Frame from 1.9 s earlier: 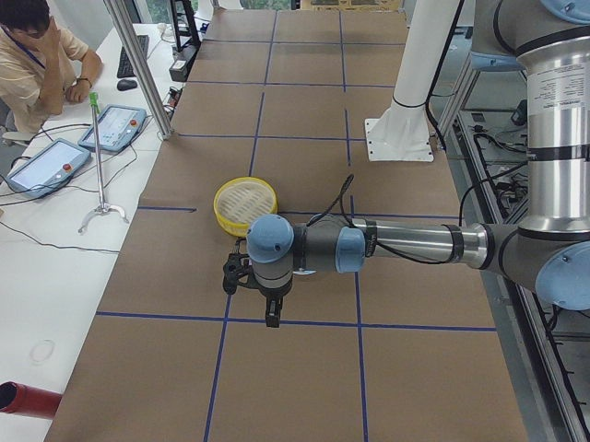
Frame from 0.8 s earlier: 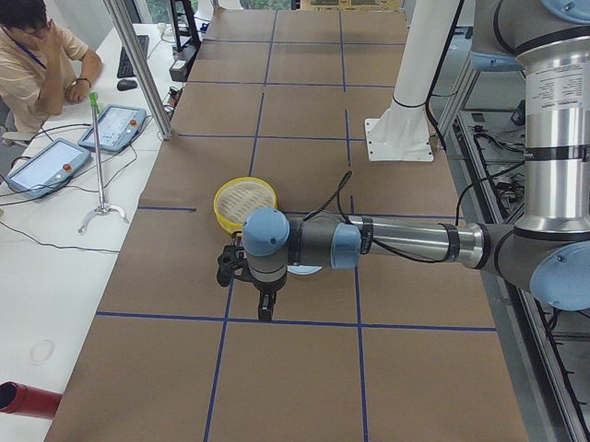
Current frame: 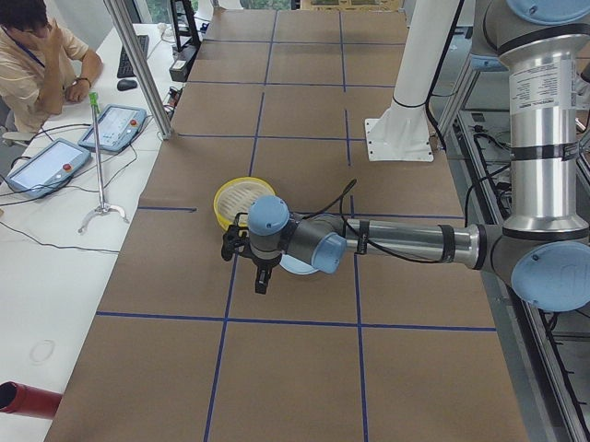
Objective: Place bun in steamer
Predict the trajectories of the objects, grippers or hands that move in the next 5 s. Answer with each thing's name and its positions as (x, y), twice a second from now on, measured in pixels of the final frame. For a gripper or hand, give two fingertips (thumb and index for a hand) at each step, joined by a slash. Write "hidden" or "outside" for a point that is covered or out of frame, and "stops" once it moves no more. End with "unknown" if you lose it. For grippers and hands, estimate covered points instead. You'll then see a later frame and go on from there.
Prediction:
small white bun: hidden hidden (304, 247) (304, 247) (304, 247) (304, 247) (304, 247) (302, 242) (290, 226) (261, 206) (242, 194)
human hand on the left: (37, 39)/(50, 21) (33, 36)/(44, 20) (29, 34)/(39, 19) (27, 34)/(36, 19) (25, 35)/(36, 19) (29, 36)/(39, 20) (33, 36)/(42, 21) stops
robot's left gripper: (263, 285)/(270, 256) (273, 259)/(278, 234) (289, 252)/(292, 229) (297, 253)/(300, 232) (297, 256)/(300, 237) (298, 256)/(300, 244) (299, 257)/(300, 246) (297, 247)/(298, 239) (270, 221)/(271, 215) (242, 200)/(242, 194) (241, 203)/(241, 197)

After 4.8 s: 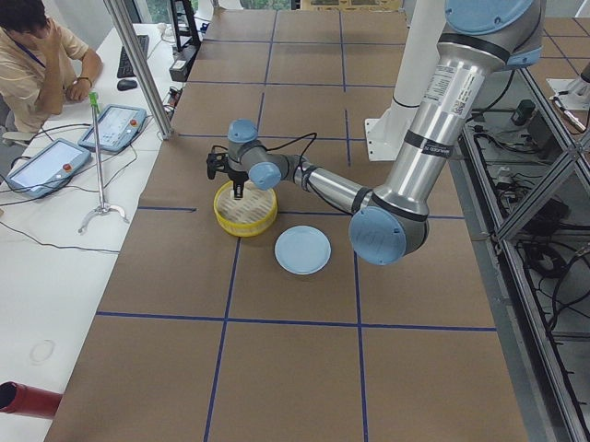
small white bun: (242, 192) (244, 197) (247, 201) (248, 202) (248, 203) hidden hidden hidden hidden (248, 203) (248, 203)
human hand on the left: (36, 39)/(47, 21) (33, 37)/(45, 20) (30, 36)/(42, 18) (29, 35)/(40, 19) (28, 34)/(37, 19) (28, 34)/(37, 19) (28, 33)/(37, 18) (28, 33)/(36, 18) (28, 32)/(32, 19) (29, 31)/(27, 20) (30, 33)/(31, 24)
robot's left gripper: (238, 201)/(238, 195) (245, 206)/(245, 200) (246, 209)/(246, 203) (247, 211)/(247, 205) (247, 212)/(247, 202) (247, 211)/(248, 192) (239, 231)/(247, 209) (256, 301)/(268, 271) (274, 342)/(283, 307) (271, 339)/(277, 303) (274, 341)/(283, 305)

